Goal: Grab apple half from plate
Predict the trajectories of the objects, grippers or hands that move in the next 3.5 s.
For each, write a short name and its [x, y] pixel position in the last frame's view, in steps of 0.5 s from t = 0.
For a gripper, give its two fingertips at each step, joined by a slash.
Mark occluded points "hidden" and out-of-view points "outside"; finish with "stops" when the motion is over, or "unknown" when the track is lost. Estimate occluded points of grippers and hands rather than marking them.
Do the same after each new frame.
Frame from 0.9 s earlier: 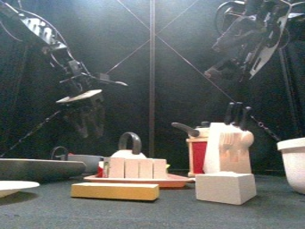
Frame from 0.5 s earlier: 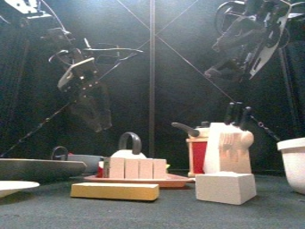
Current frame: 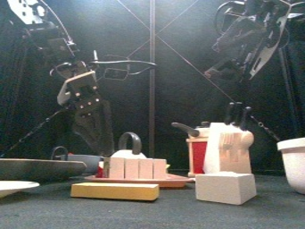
red apple half: [106, 170] [106, 170] [106, 170] [106, 170] [105, 168] [109, 164] [109, 157] [109, 152]
left gripper: [101, 157]/[110, 156] [104, 158]/[122, 154] [105, 161]/[122, 157] [106, 164]/[122, 160] [104, 164]/[121, 162] [105, 162]/[120, 160] [105, 153]/[119, 152] [104, 148]/[118, 148]

